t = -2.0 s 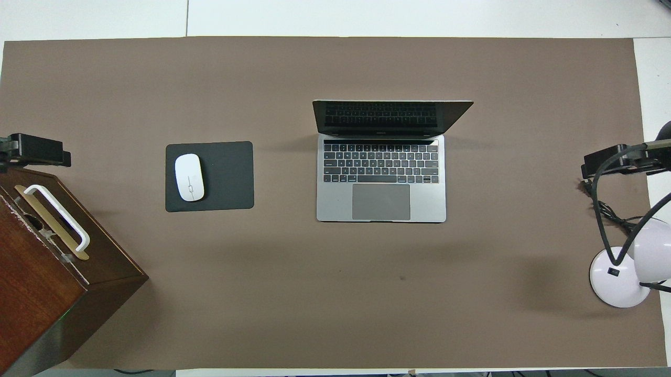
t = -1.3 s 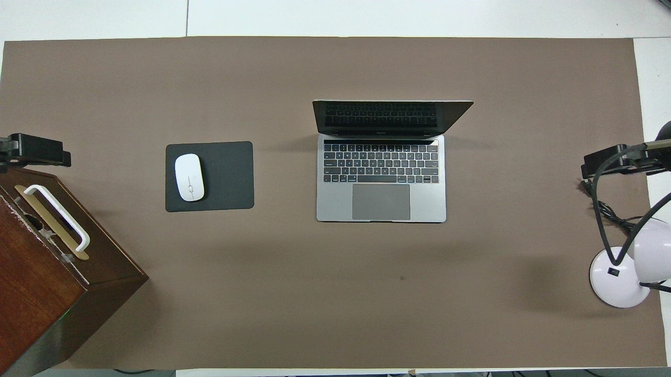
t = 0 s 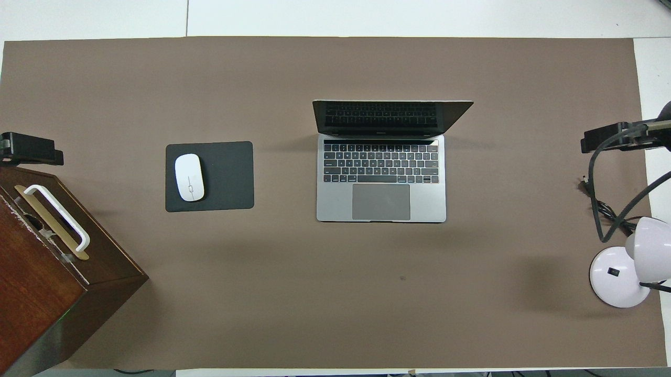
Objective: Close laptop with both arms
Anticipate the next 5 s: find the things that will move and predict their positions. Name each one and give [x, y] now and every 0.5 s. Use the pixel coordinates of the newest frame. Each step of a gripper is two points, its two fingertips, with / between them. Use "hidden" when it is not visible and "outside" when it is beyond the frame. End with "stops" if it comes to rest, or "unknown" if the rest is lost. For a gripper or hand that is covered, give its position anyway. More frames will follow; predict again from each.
robot's left gripper: [55, 157]/outside [58, 157]/outside [67, 155]/[6, 162] [60, 150]/[11, 156] [40, 147]/[39, 147] [83, 135]/[83, 135] [173, 156]/[172, 155] [239, 172]/[239, 172] [290, 180]/[290, 180] [305, 181]/[304, 181] [310, 180]/[310, 179]
robot's right gripper: [645, 142]/[586, 145] [645, 135]/[586, 138] [631, 103]/[574, 107] [589, 57]/[539, 62] [546, 40]/[501, 45] [514, 41]/[500, 43] [498, 45]/[497, 45] [446, 57]/[446, 57] [424, 63]/[423, 63] [422, 64]/[422, 64] [420, 82]/[420, 82]

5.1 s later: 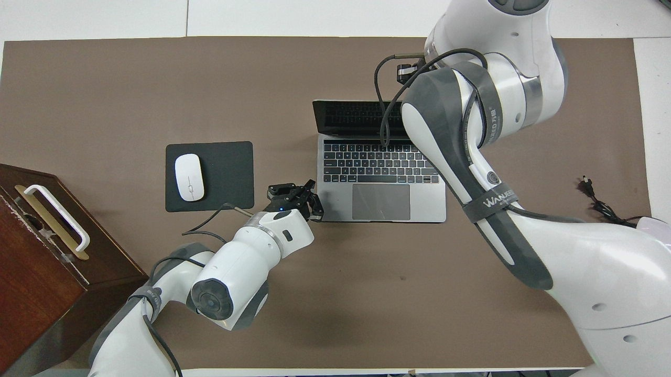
silver laptop: [385, 160] [385, 163] [385, 167] [385, 170] [385, 175] stops
robot's left gripper: [312, 181]/[311, 180] [320, 185]/[320, 185] [322, 189]/[322, 189] [323, 193]/[323, 193] [322, 197]/[322, 197] stops
robot's right gripper: [421, 88]/[420, 88] [422, 103]/[421, 103] [421, 112]/[421, 111] [422, 115]/[421, 115] [426, 131]/[425, 131] [427, 163]/[427, 162] [429, 178]/[428, 178] [429, 183]/[429, 183] [430, 192]/[429, 192] [432, 202]/[432, 202] [433, 206]/[433, 206]

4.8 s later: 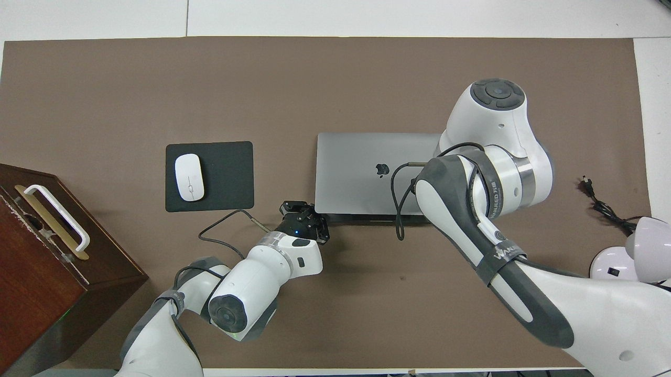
robot's left gripper: [320, 201]/[320, 201] [320, 201]/[320, 201] [320, 201]/[320, 201] [320, 201]/[320, 201] [320, 201]/[320, 201] [320, 201]/[320, 201] [319, 203]/[319, 202] [299, 208]/[299, 208] [257, 206]/[254, 204] [199, 193]/[160, 180] [72, 176]/[14, 172]
robot's right gripper: [433, 204]/[432, 204] [434, 209]/[433, 209] [432, 209]/[432, 209] [432, 209]/[432, 209] [437, 203]/[437, 203] [454, 182]/[454, 182] [496, 142]/[473, 140] [556, 125]/[507, 128] [597, 147]/[540, 151] [604, 160]/[546, 162] [612, 148]/[553, 149]

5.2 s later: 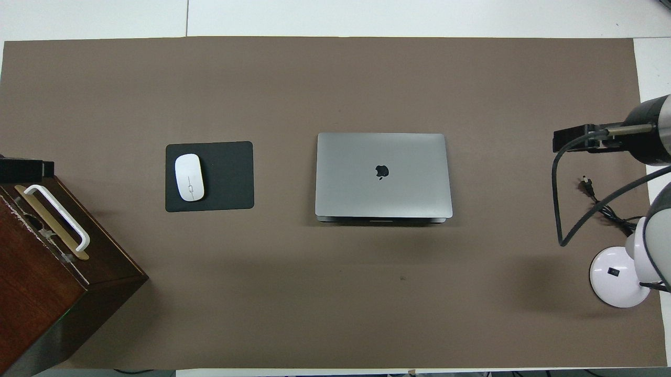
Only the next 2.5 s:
robot's left gripper: [46, 168]/outside [45, 154]/outside [55, 160]/outside [52, 167]/outside stops

